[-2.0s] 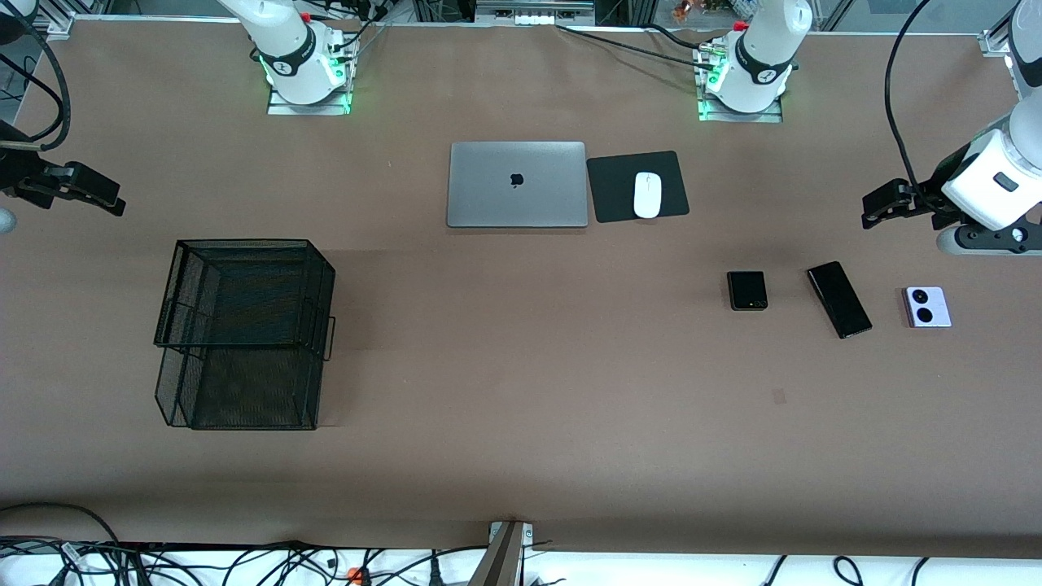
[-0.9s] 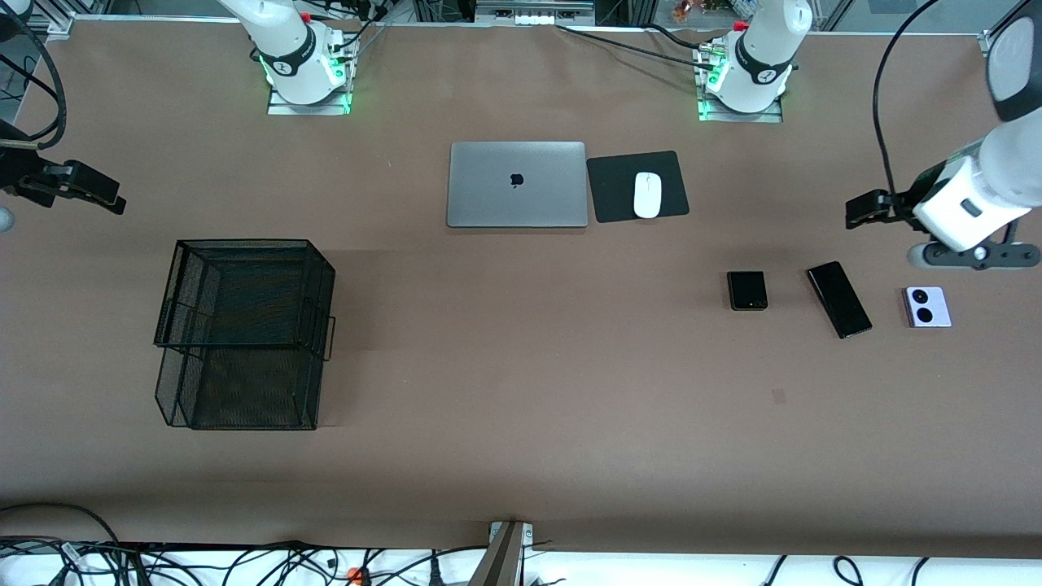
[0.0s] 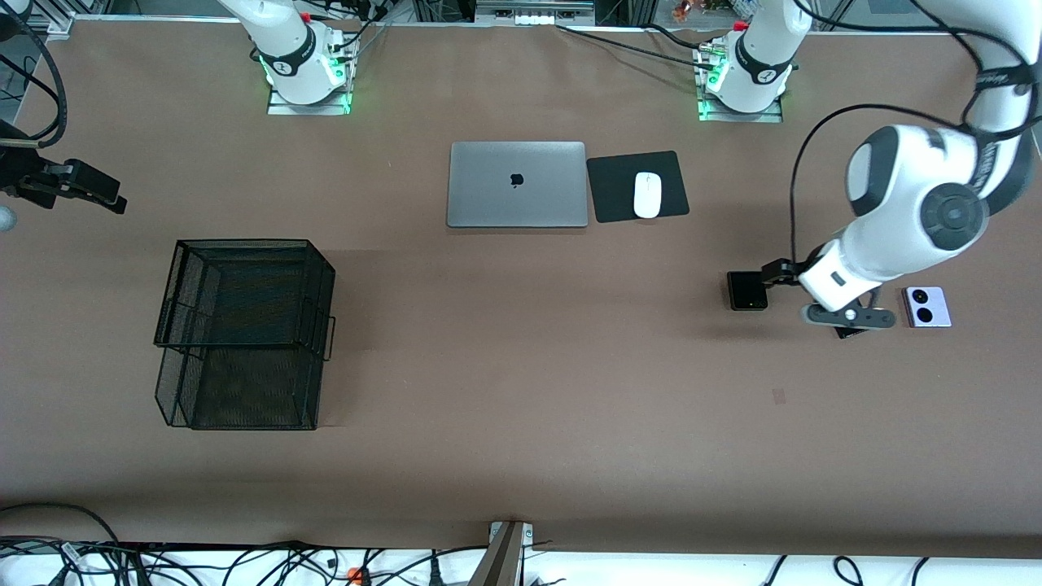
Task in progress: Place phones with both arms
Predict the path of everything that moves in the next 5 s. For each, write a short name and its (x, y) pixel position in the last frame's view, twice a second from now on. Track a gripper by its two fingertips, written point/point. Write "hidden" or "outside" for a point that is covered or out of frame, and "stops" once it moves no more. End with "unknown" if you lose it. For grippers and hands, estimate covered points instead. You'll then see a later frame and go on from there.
robot's left gripper: (769, 282)/(819, 287) (736, 284)/(781, 289) (726, 281)/(768, 285) (726, 282)/(767, 286) (728, 286)/(769, 289) (731, 287)/(764, 289) (757, 288)/(797, 292) (635, 279)/(675, 284) (549, 297)/(585, 302) (531, 297)/(565, 301) (528, 298)/(562, 302)

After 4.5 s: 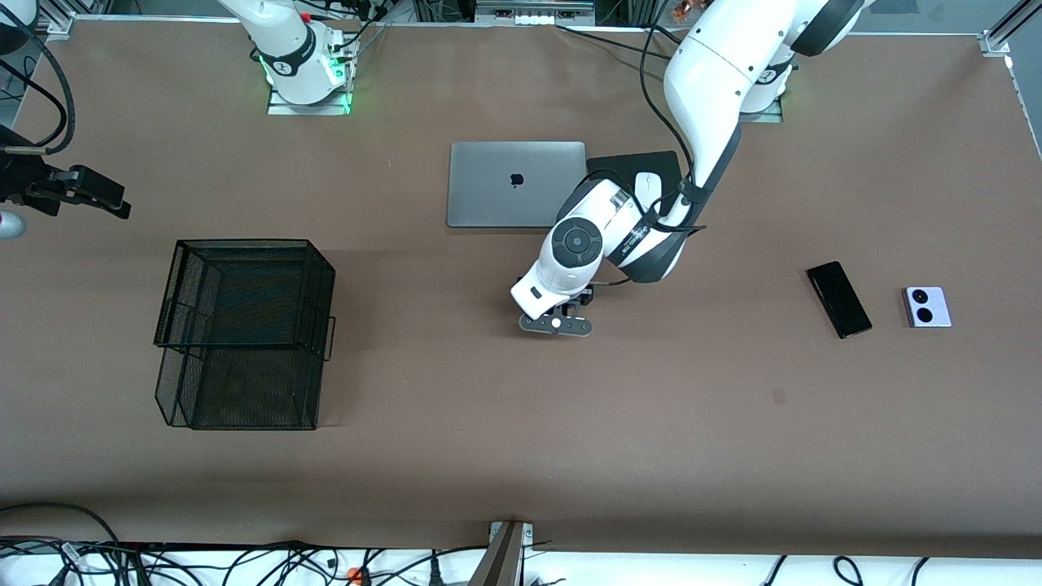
robot's left gripper: (531, 298)/(565, 301) (527, 298)/(561, 302) (519, 298)/(561, 301) (601, 319)/(650, 316) (692, 333)/(742, 336) (776, 295)/(832, 305) (850, 272)/(914, 284) (900, 265)/(968, 269) (910, 247)/(980, 251) (923, 244)/(994, 247) (922, 243)/(991, 245)
robot's right gripper: (60, 210)/(125, 213) (65, 213)/(130, 216) (66, 214)/(130, 217) (90, 232)/(154, 233) (216, 258)/(275, 260) (386, 260)/(441, 265) (491, 262)/(540, 267) (513, 273)/(558, 277) (519, 288)/(562, 292) stops

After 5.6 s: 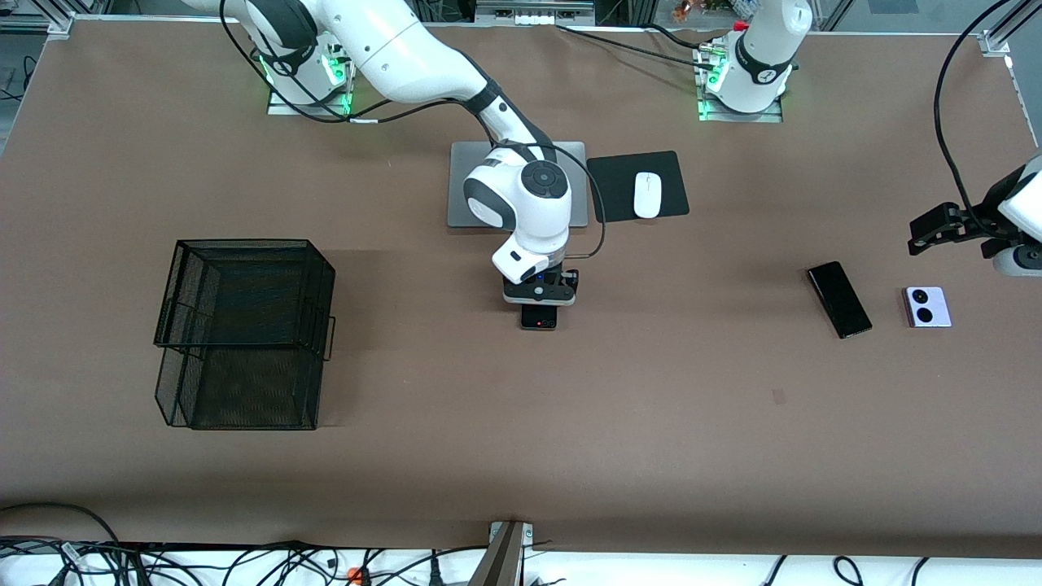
small square black phone: (539, 309) (511, 294) (349, 290) (210, 275) (184, 280) (196, 292) (202, 295) stops
long black smartphone: (838, 300) (838, 300) (838, 300) (838, 300) (838, 300) (838, 300) (838, 300) (838, 300) (841, 303) (806, 308) (711, 316)
robot's left gripper: (913, 249)/(981, 251) (910, 255)/(978, 257) (903, 265)/(967, 261) (877, 296)/(938, 287) (879, 309)/(932, 296) (854, 313)/(896, 298) (834, 307)/(871, 291) (820, 307)/(857, 292) (820, 307)/(850, 296) (808, 316)/(845, 311) (692, 315)/(729, 320)
robot's right gripper: (521, 302)/(556, 304) (495, 281)/(534, 287) (332, 273)/(379, 276) (170, 253)/(216, 251) (167, 266)/(209, 265) (174, 277)/(213, 277) (158, 272)/(207, 271) (137, 254)/(187, 253) (127, 246)/(178, 246) (85, 224)/(136, 224) (84, 224)/(136, 225)

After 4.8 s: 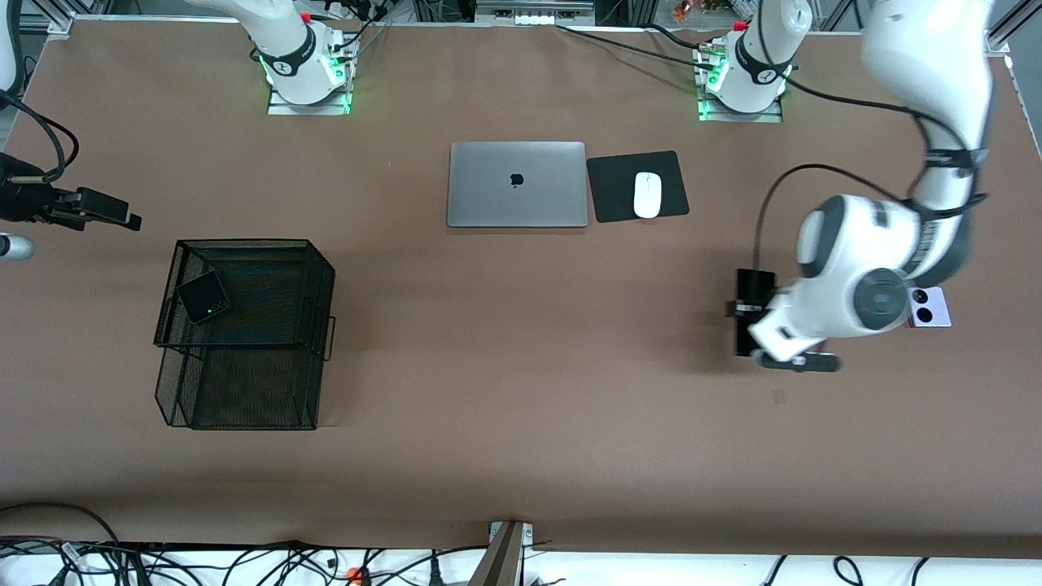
long black smartphone: (754, 313) (663, 321) (592, 324) (565, 322) (559, 321) stops
robot's left gripper: (736, 312)/(775, 315) (647, 328)/(683, 333) (565, 322)/(599, 325) (543, 318)/(576, 321) (570, 328)/(615, 328) (738, 340)/(790, 337) (854, 340)/(907, 333) (895, 342)/(946, 340) (929, 320)/(976, 319) (916, 319)/(959, 317) (914, 315)/(957, 315)
robot's right gripper: (85, 224)/(137, 225) (84, 223)/(136, 224) (101, 220)/(154, 219) (145, 228)/(204, 229) (153, 244)/(212, 246) (240, 256)/(296, 264) (396, 255)/(447, 267) (497, 271)/(542, 279) (526, 286)/(569, 293) (533, 298)/(575, 300) (541, 302)/(582, 303)

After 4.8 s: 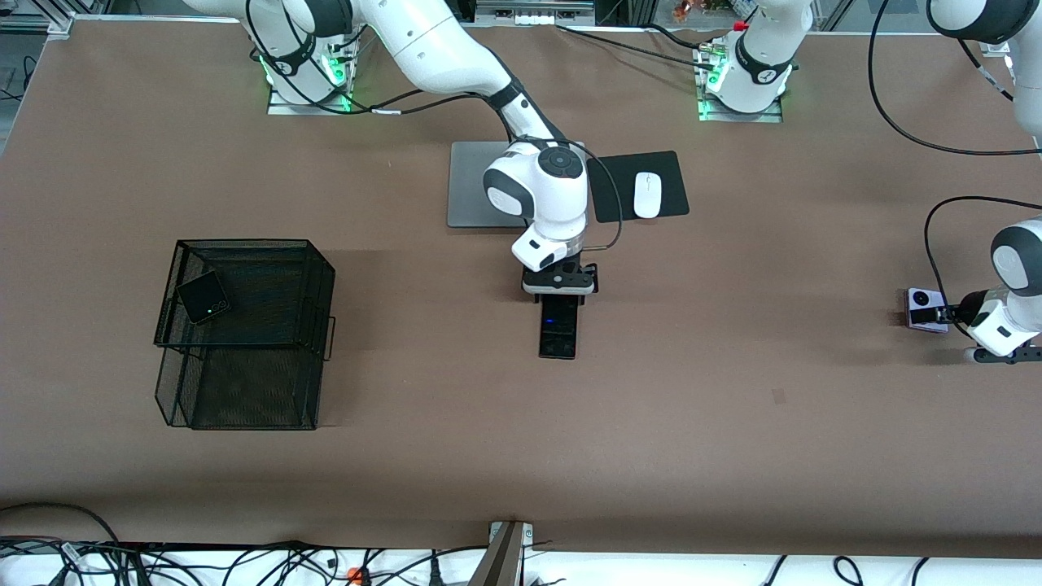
long black smartphone: (558, 321) (553, 320) (547, 319) (532, 314) (454, 291) (345, 273) (276, 272) (243, 284) (253, 296) (259, 297) (265, 297)
lilac folded phone: (926, 309) (926, 310) (925, 312) (925, 313) (928, 315) (908, 321) (791, 325) (617, 321) hidden hidden hidden
robot's left gripper: (914, 318)/(956, 317) (914, 311)/(957, 315) (912, 304)/(952, 319) (906, 304)/(943, 318) (913, 310)/(947, 324) (902, 313)/(942, 328) (780, 322)/(821, 338) (607, 320)/(647, 328) (543, 323)/(579, 327) (534, 318)/(573, 323) (538, 327)/(582, 332)
robot's right gripper: (538, 301)/(580, 303) (543, 305)/(578, 306) (533, 307)/(567, 310) (520, 286)/(558, 293) (441, 260)/(482, 267) (323, 240)/(365, 244) (238, 238)/(280, 238) (221, 255)/(263, 255) (234, 268)/(274, 270) (246, 273)/(285, 275) (247, 277)/(287, 278)

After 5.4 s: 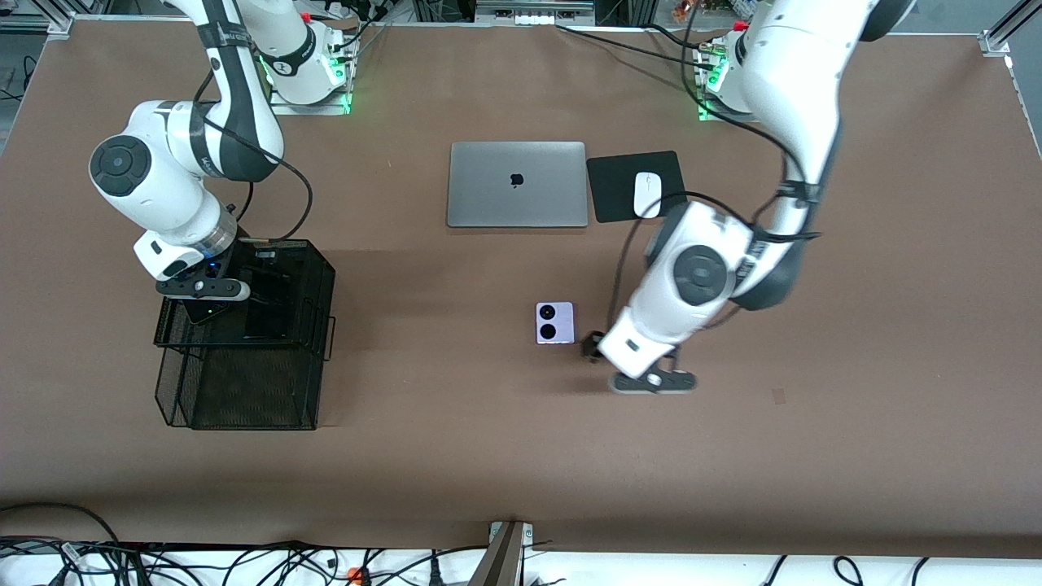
lilac folded phone: (555, 322) (555, 322) (555, 322) (555, 322) (555, 322) (555, 322) (555, 322) (555, 323) (549, 323) (496, 328) (383, 343)
robot's left gripper: (595, 357)/(642, 357) (678, 341)/(728, 343) (724, 320)/(778, 325) (790, 298)/(849, 303) (859, 284)/(923, 284) (872, 247)/(936, 245) stops
robot's right gripper: (237, 277)/(284, 279) (230, 270)/(282, 273) (328, 262)/(380, 276) (445, 281)/(492, 296) (519, 291)/(565, 297) (533, 299)/(576, 301) (531, 311)/(573, 313) (531, 315)/(572, 317) (531, 317)/(567, 319) (512, 297)/(552, 302) (374, 308)/(420, 313)

